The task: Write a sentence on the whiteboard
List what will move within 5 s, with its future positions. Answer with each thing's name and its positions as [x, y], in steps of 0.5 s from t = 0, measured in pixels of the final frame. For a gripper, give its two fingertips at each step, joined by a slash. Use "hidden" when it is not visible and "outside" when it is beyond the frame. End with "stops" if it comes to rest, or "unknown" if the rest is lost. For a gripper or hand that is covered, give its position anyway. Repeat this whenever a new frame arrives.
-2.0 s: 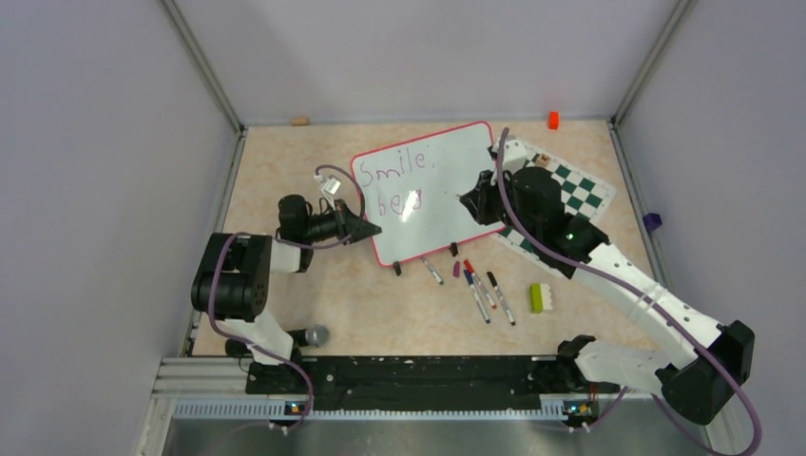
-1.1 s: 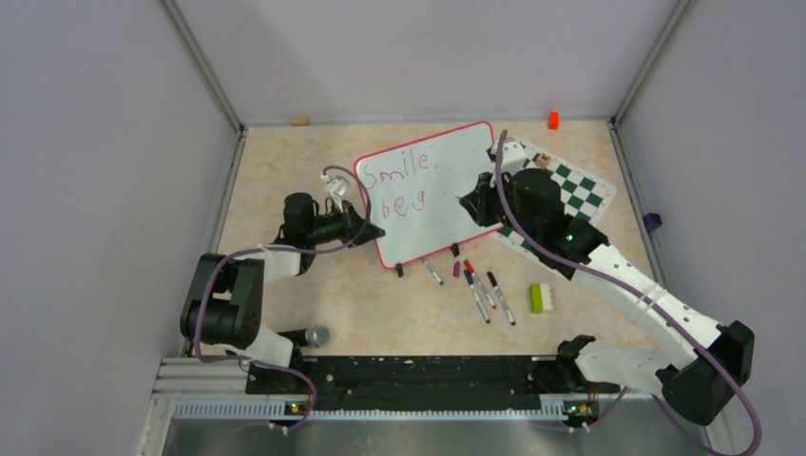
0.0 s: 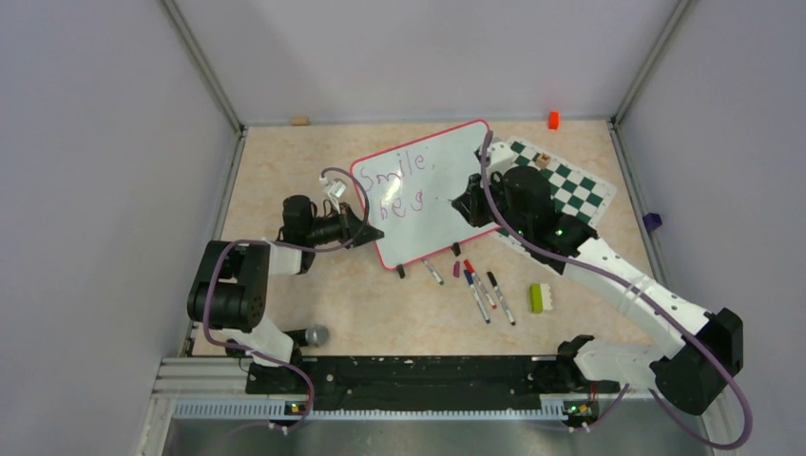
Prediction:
white marker with magenta tip: [456, 204] [451, 206] [445, 198] [442, 195] [440, 192] [440, 193] [443, 198] [443, 199] [442, 198] stops
robot's right gripper: [456, 200]/[458, 200] [450, 204]/[451, 203] [444, 195]/[445, 195] [442, 192]/[443, 192] [439, 188]/[440, 188] [439, 189]/[440, 188] [443, 196]/[444, 195] [443, 196]/[444, 196] [443, 196]/[444, 195] [441, 193]/[442, 192] [441, 189]/[442, 188]

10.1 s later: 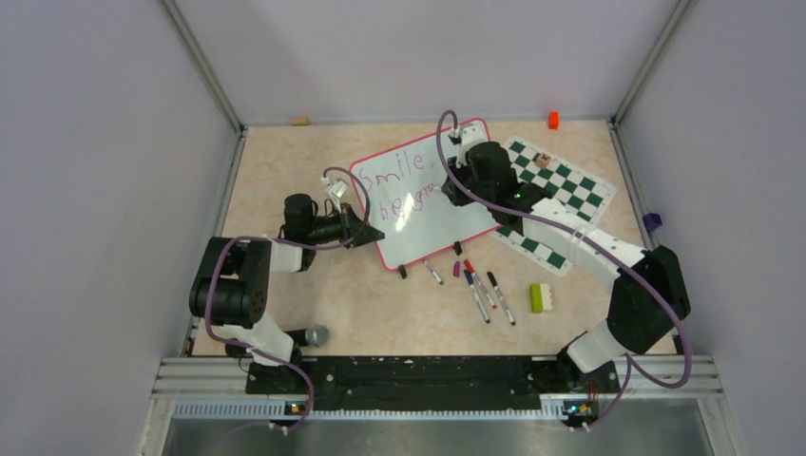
white marker with magenta tip: [447, 189] [447, 189] [447, 188] [448, 188] [451, 193] [454, 190] [457, 187] [456, 186] [458, 182] [462, 178] [461, 175]
robot's right gripper: [447, 187]/[448, 186] [447, 186]/[448, 186] [447, 183]/[448, 183] [448, 183]/[449, 183] [451, 191]/[452, 191] [460, 181]/[461, 181] [456, 184]/[457, 184] [454, 184]/[455, 184] [458, 179]/[459, 178] [462, 175]/[463, 175] [461, 171]/[462, 171]

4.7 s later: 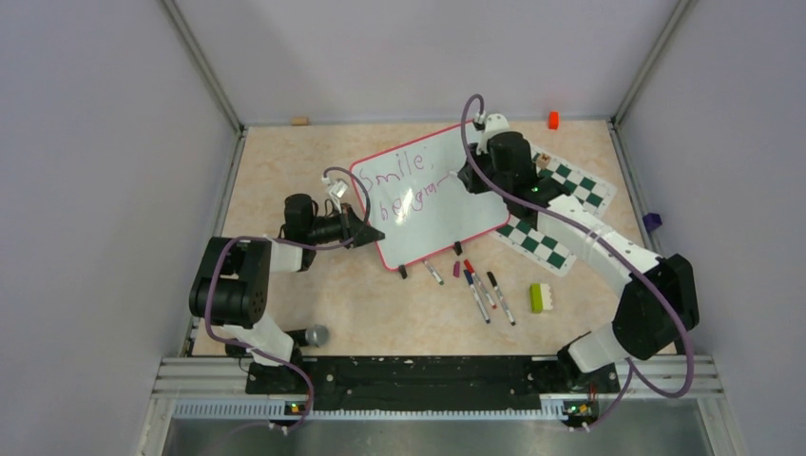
robot's right gripper: [463, 173]/[464, 173] [458, 167]/[459, 167] [457, 170]/[458, 170] [461, 187]/[462, 187] [465, 189]/[466, 189] [464, 180]/[465, 179] [467, 178]/[468, 178] stops

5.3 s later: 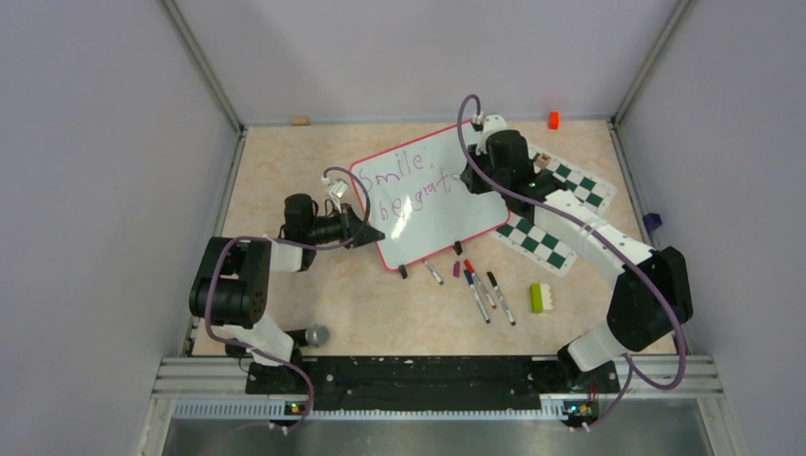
robot's right gripper: [464, 176]/[466, 175] [466, 185]/[467, 185] [472, 186]/[473, 186] [483, 172]/[484, 172] [478, 167]/[479, 167] [476, 165]/[477, 165] [472, 166]/[474, 166] [476, 187]/[477, 187] [477, 187]/[478, 187] [474, 171]/[475, 170] [471, 172]/[473, 172]

